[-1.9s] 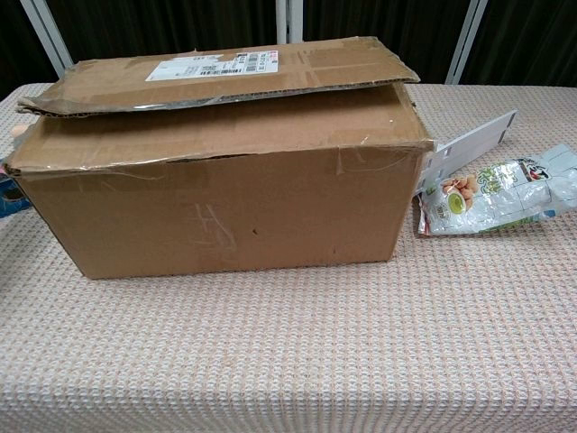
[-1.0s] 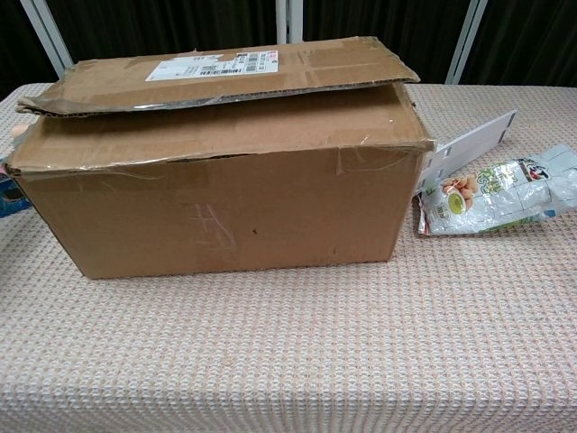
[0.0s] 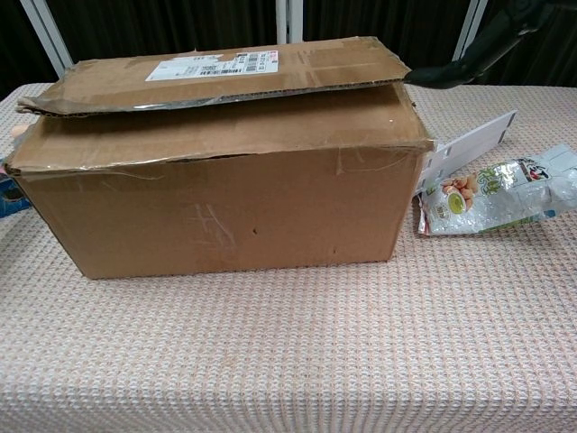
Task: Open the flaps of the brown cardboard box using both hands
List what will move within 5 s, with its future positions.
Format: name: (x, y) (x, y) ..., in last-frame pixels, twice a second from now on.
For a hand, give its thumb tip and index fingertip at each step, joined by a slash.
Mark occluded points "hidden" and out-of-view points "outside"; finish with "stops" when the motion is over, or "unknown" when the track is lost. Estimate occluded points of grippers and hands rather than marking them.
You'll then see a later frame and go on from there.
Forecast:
brown cardboard box: (225, 157) (225, 157) (224, 143) (225, 154) (225, 157) (225, 157) (225, 157) (225, 158) (226, 161) (225, 157) (216, 141)
left robot hand: outside outside outside outside outside outside (158, 58)/(171, 57) (163, 42)/(166, 69) (166, 21)/(167, 71) (169, 31)/(167, 72) outside
right robot hand: (406, 78)/(415, 0) (345, 106)/(337, 18) (293, 18)/(297, 3) outside outside outside outside outside outside outside outside

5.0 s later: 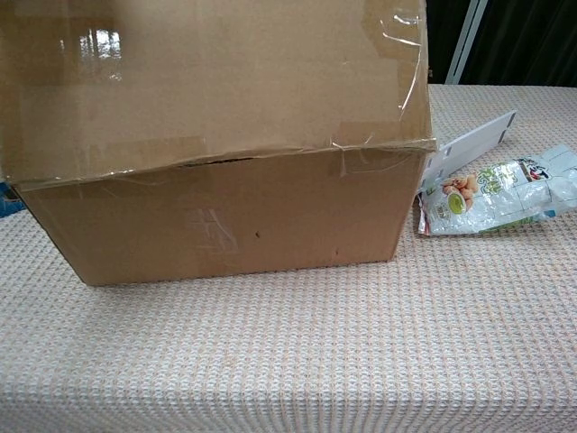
brown cardboard box: (216, 141) (222, 141) (230, 201) (230, 201) (230, 201) (230, 201) (257, 196) (259, 193) (269, 186) (269, 188) (261, 197)
left robot hand: outside outside (76, 40)/(88, 5) (58, 78)/(81, 0) (184, 114)/(188, 13) (240, 103)/(234, 5) (277, 64)/(275, 0) outside outside outside outside

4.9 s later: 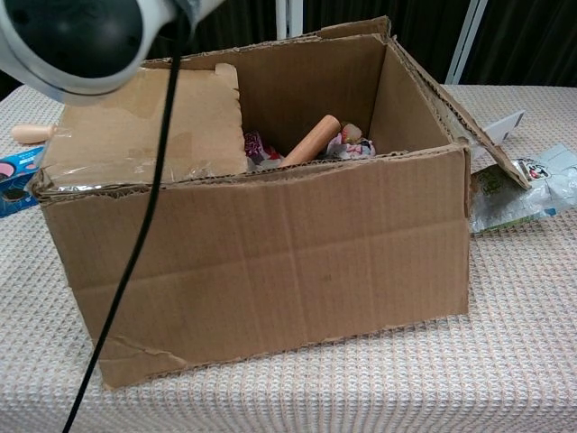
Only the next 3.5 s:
brown cardboard box: (261, 197) (261, 197) (261, 197) (261, 197) (261, 197) (261, 197) (238, 194) (224, 192)
left robot hand: outside outside (185, 117)/(256, 34) (222, 126)/(270, 76) (255, 127)/(278, 115) (254, 128)/(269, 129) (211, 81)/(241, 81) outside

